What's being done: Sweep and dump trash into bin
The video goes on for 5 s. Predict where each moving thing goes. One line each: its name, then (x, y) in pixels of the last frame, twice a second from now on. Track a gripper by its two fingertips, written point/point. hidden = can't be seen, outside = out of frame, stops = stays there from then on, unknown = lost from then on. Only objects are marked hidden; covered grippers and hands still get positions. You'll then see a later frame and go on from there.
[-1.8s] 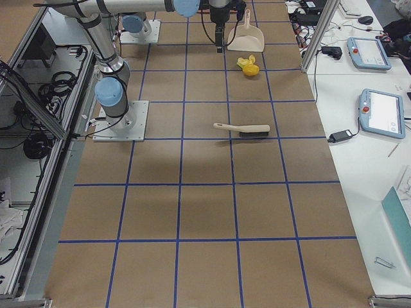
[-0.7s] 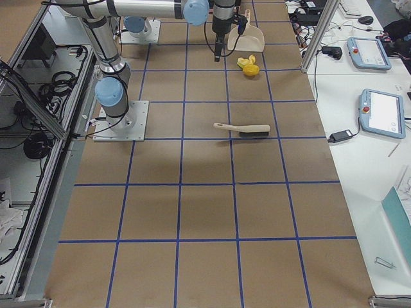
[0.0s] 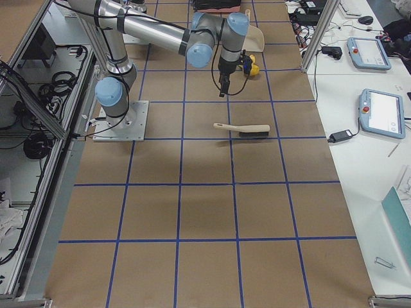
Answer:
beige hand brush with black bristles: (247, 130) (247, 130) (247, 130) (247, 129) (248, 129) (248, 121) (249, 109) (250, 96) (250, 87) (248, 82) (247, 77)
robot's left gripper: outside outside/(240, 0) (253, 10)/(239, 9) (250, 19)/(237, 18) (250, 22)/(238, 21) (251, 24)/(238, 23) (251, 25)/(238, 24) (248, 28)/(241, 27) (248, 29)/(240, 28) (247, 31)/(241, 30) (245, 31)/(243, 31)
robot's right gripper: (221, 83)/(221, 97) (223, 107)/(224, 121) (223, 120)/(225, 134) (221, 124)/(222, 135) (221, 128)/(222, 132) (224, 125)/(225, 129) (226, 110)/(227, 114) (227, 92)/(227, 94) (225, 85)/(225, 87) (223, 80)/(223, 82) (223, 73)/(223, 76)

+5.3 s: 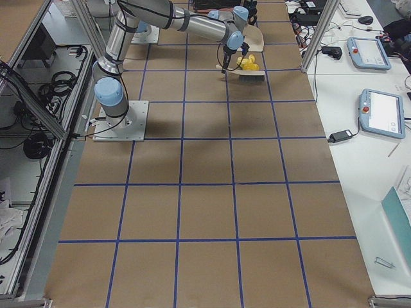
beige hand brush with black bristles: (246, 74) (245, 72) (245, 67) (244, 64) (243, 61) (243, 57) (242, 53) (241, 49) (240, 45) (238, 41) (235, 38)
round orange-yellow toy food: (251, 69) (252, 66) (251, 63) (251, 60) (250, 57) (251, 54) (254, 51) (257, 47) (257, 44) stops
yellow sponge piece: (245, 62) (244, 61) (244, 57) (243, 54) (243, 51) (243, 49) (245, 46) (247, 43) (249, 39) stops
curved pale yellow toy pastry: (248, 60) (247, 59) (247, 56) (247, 53) (246, 50) (246, 47) (247, 43) (248, 38) (251, 36) stops
robot's right gripper: (223, 71)/(223, 73) (224, 68)/(223, 70) (224, 63)/(223, 65) (223, 60)/(222, 62) (221, 56)/(221, 58) (221, 52)/(220, 55) (221, 48)/(220, 51) (221, 43)/(220, 46) (219, 38)/(218, 41) (217, 34)/(216, 37) (216, 31)/(215, 34)

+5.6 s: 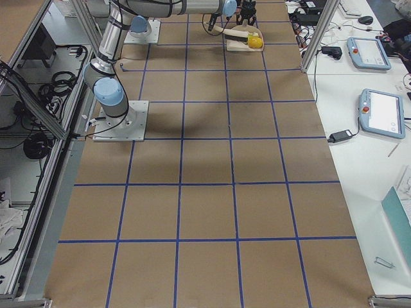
beige hand brush with black bristles: (232, 34) (234, 41) (237, 52) (243, 74) (249, 97) (253, 115) (253, 122) (252, 129) stops
beige dustpan: (245, 37) (246, 37) (246, 35) (247, 30) (248, 25) (249, 21) hidden hidden hidden hidden hidden
round orange-yellow toy food: (255, 43) (255, 43) (256, 41) (257, 35) (258, 28) (259, 24) hidden hidden hidden hidden hidden
yellow sponge piece: (249, 38) (248, 38) (247, 37) (247, 31) (248, 26) (248, 22) hidden hidden hidden hidden hidden
curved pale yellow toy pastry: (252, 35) (252, 35) (252, 33) (252, 27) (253, 21) (253, 17) hidden hidden hidden hidden hidden
robot's left gripper: (244, 32)/(243, 32) (244, 32)/(243, 32) (246, 31)/(244, 31) (246, 29)/(244, 29) (244, 19)/(243, 19) (239, 0)/(238, 0) outside outside outside outside outside
robot's right gripper: (211, 28)/(210, 31) (211, 35)/(210, 38) (218, 55)/(217, 57) (221, 82)/(221, 85) (227, 108)/(227, 112) (228, 125)/(229, 129) (227, 128)/(228, 133) (225, 129)/(226, 133) (226, 128)/(227, 135) (226, 125)/(227, 136) (229, 122)/(230, 134)

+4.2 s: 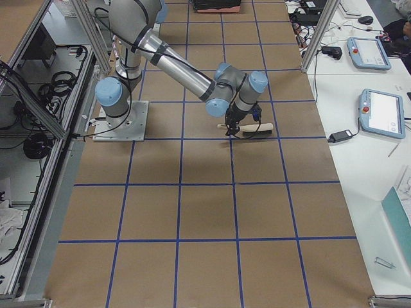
robot's left gripper: outside outside outside outside outside outside outside outside outside outside (246, 20)/(245, 20)
robot's right gripper: (226, 127)/(227, 136) (226, 125)/(228, 136) (231, 117)/(233, 130) (231, 88)/(232, 103) (230, 48)/(229, 61) (226, 30)/(225, 43) (219, 34)/(219, 46) stops

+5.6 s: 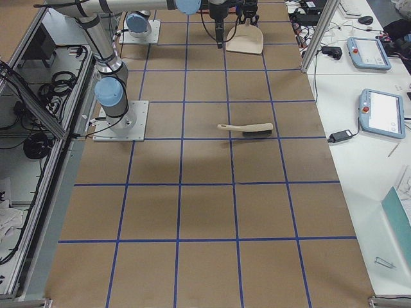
robot's left gripper: (247, 33)/(245, 32) (247, 31)/(246, 31) (246, 30)/(245, 30) (246, 30)/(245, 30) (245, 29)/(244, 29) (249, 29)/(240, 28) (251, 21)/(241, 20) (248, 2)/(239, 2) outside outside outside

